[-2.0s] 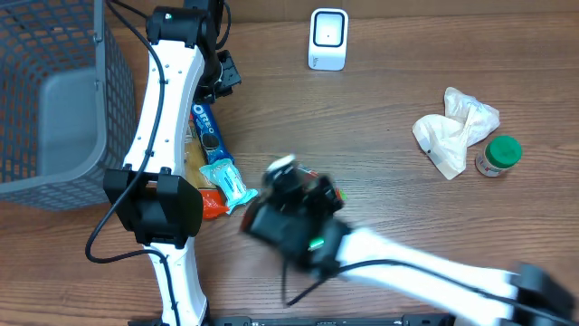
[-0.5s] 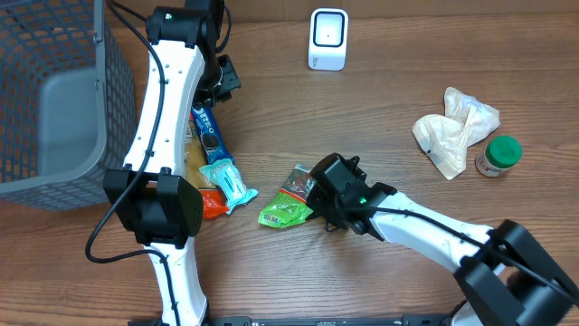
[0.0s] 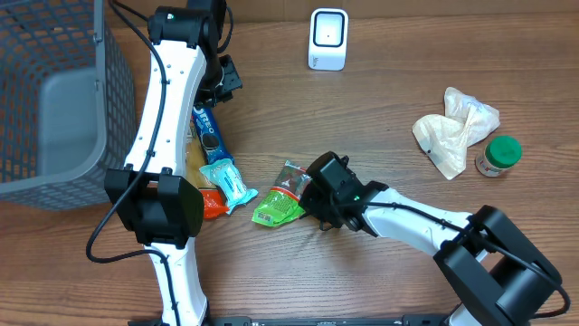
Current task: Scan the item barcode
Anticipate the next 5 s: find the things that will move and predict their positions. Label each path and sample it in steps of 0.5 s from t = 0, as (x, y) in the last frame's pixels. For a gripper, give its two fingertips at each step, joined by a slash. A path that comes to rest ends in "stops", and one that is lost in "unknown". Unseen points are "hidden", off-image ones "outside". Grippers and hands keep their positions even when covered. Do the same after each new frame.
green candy bag: (284, 195) (298, 200) (321, 199) (326, 199) (326, 199) (323, 201) (326, 200) (335, 180) (335, 147) (343, 129) (361, 105)
robot's left gripper: (217, 103)/(221, 101) (217, 103)/(221, 101) (217, 102)/(221, 101) (217, 102)/(221, 100) (214, 102)/(220, 100) (217, 101)/(223, 99) (212, 103)/(228, 97) (199, 109)/(241, 91) stops
robot's right gripper: (310, 208)/(310, 208) (327, 202)/(327, 202) (353, 192)/(369, 186) (343, 181)/(372, 182) (334, 186)/(360, 188) (327, 190)/(338, 189) (334, 197)/(334, 197) (336, 158)/(336, 158) (339, 126)/(339, 126) (349, 110)/(349, 110) (371, 91)/(371, 91)

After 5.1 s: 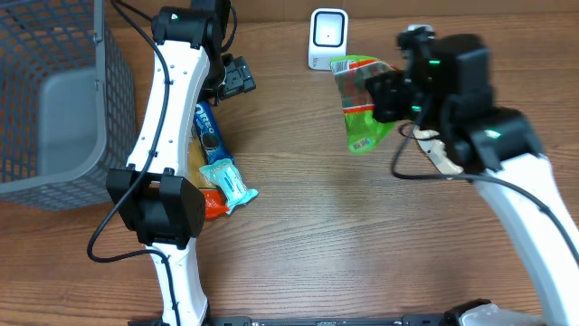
green candy bag: (365, 101) (357, 77) (358, 44) (352, 37) (356, 37) (362, 39) (371, 46) (404, 74) (481, 115) (481, 136) (481, 139)
robot's right gripper: (369, 88)/(369, 88) (364, 60)/(364, 60) (349, 38)/(349, 38) (340, 33)/(340, 33) (358, 23)/(358, 22) (355, 23)/(355, 22) (355, 52)/(355, 52) (430, 59)/(430, 59) (504, 100)/(506, 100) (471, 94)/(502, 108) (472, 70)/(513, 82)

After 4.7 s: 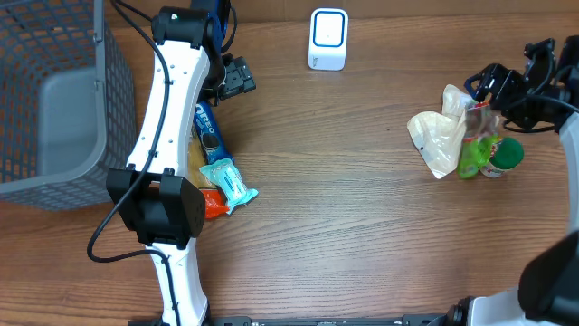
teal packet: (228, 184) (228, 184) (228, 184) (228, 184) (229, 183) (230, 183) (232, 182) (253, 178) (301, 170) (316, 171) (299, 163)
robot's left gripper: (198, 109)/(241, 92) (199, 108)/(241, 91) (212, 117)/(235, 109) (128, 74)/(180, 46) (122, 88)/(177, 57) (134, 107)/(185, 79) (128, 108)/(183, 78) stops
robot's right gripper: (466, 88)/(501, 105) (462, 78)/(499, 89) (408, 111)/(443, 106) (318, 134)/(353, 121) (262, 188)/(292, 170) (230, 184)/(256, 165) (227, 194)/(250, 179) (248, 191)/(264, 183) (306, 182)/(326, 177) (314, 185)/(328, 183) (300, 169)/(311, 173)

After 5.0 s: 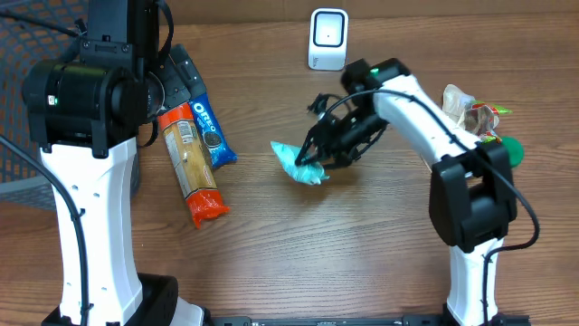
teal packet: (299, 163) (298, 192) (298, 192) (296, 194) (295, 194) (295, 194) (295, 194) (293, 193) (318, 190) (369, 171) (375, 150)
robot's right gripper: (300, 169)/(311, 173) (312, 141)/(318, 148) (318, 161)/(337, 166) (323, 190)/(336, 196) (319, 165)/(336, 172) (312, 191)/(328, 198) (300, 192)/(317, 199) (302, 195)/(308, 197) (317, 201)/(319, 202) (383, 162)/(384, 162) (378, 150)/(378, 149)

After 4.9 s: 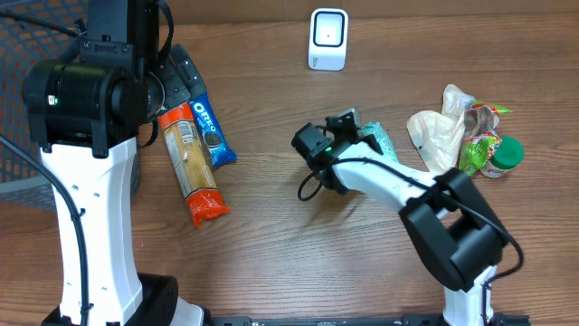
teal packet: (380, 149) (356, 156) (345, 161) (344, 162) (340, 159) (335, 154) (330, 148) (331, 145) (331, 145) (331, 143) (346, 146)
robot's right gripper: (381, 151)/(382, 150) (340, 171)/(346, 165) (337, 184)/(352, 171) (366, 143)/(382, 149) (351, 173)/(362, 182) (350, 169)/(358, 175) (353, 178)/(353, 178) (352, 147)/(370, 152) (342, 154)/(358, 155) (339, 157)/(349, 157) (346, 160)/(346, 160)

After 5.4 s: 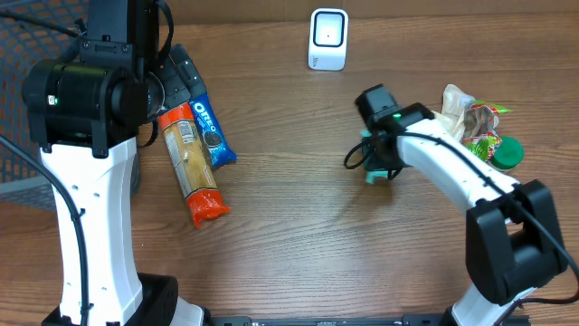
teal packet: (375, 157) (379, 168) (384, 179) (385, 184) (384, 184) (383, 184) (376, 187) (365, 192) (367, 194) (360, 177) (344, 174)
robot's left gripper: (128, 108)/(183, 78) (128, 108)/(183, 78) (136, 104)/(190, 73) (205, 96)/(244, 84) (260, 98)/(298, 92) (271, 107)/(307, 104) (275, 111)/(311, 108) (275, 111)/(311, 107) (270, 109)/(308, 106) (250, 105)/(292, 100) (243, 103)/(287, 97)
robot's right gripper: (391, 165)/(391, 165) (379, 147)/(379, 147) (374, 162)/(381, 162) (409, 167)/(419, 170) (413, 181)/(427, 185) (399, 188)/(414, 191) (396, 189)/(407, 193) (387, 192)/(387, 192) (391, 191)/(392, 191) (372, 175)/(372, 175) (338, 197)/(338, 197)

